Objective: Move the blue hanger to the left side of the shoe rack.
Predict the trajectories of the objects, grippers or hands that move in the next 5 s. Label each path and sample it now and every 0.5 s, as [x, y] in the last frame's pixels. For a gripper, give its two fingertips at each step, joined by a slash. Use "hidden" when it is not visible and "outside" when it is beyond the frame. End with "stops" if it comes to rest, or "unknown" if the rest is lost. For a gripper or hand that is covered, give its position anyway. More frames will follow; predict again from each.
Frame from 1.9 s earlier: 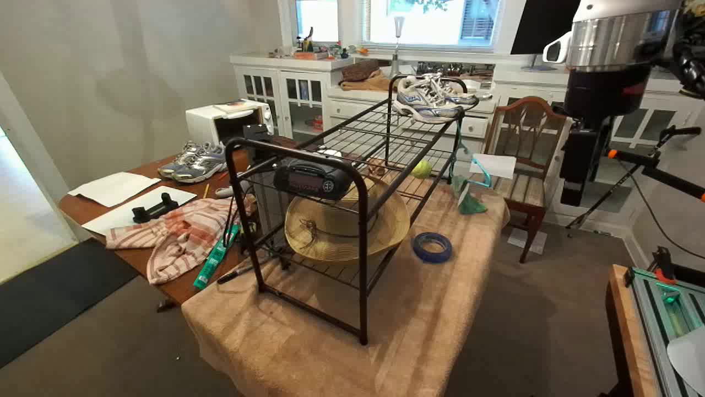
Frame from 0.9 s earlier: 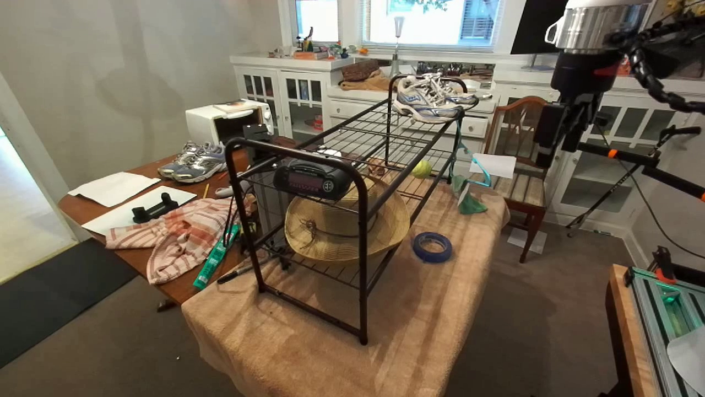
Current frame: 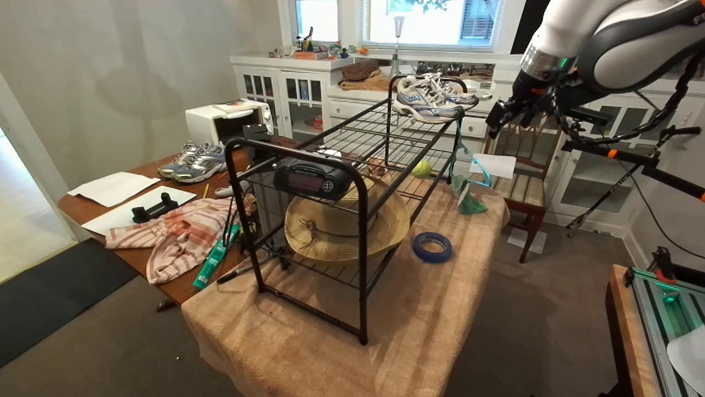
gripper: [521, 126]/[492, 136] [511, 126]/[482, 137] [509, 125]/[480, 135] [502, 127]/[474, 135] [487, 130]/[462, 140] [475, 131]/[452, 141] [462, 140]/[451, 145] [459, 144]/[456, 145] [458, 143]/[456, 144] [459, 140]/[457, 141] [459, 132]/[457, 132]

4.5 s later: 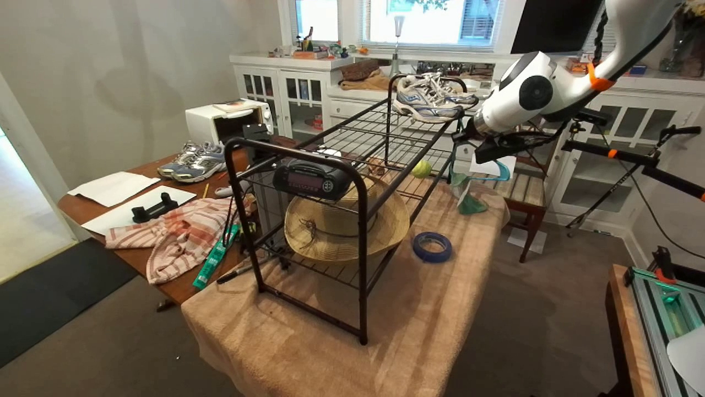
blue plastic hanger: [475, 160] [476, 158] [478, 155] [481, 155] [490, 167] [497, 178] [495, 193] [493, 205] [492, 210] [496, 202] [492, 189]
gripper: [459, 140]/[457, 141] [459, 133]/[457, 133] [461, 124]/[459, 125] [471, 132]/[469, 132] [473, 139]/[470, 140] [481, 155]/[478, 156] [481, 167]/[478, 167] [465, 179]/[462, 179] [457, 182]/[454, 183] [455, 177]/[453, 179] [450, 166]/[447, 167]

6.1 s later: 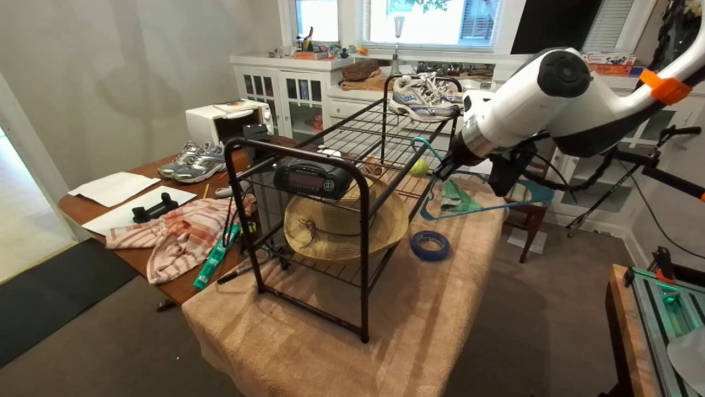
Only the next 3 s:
blue plastic hanger: [477, 189] [466, 197] [455, 205] [446, 212] stops
gripper: [437, 172]/[435, 174] [441, 164]/[430, 178] [457, 154]/[436, 177] [479, 147]/[459, 170] [504, 133]/[488, 155] [530, 93]/[523, 111] [531, 91]/[523, 110]

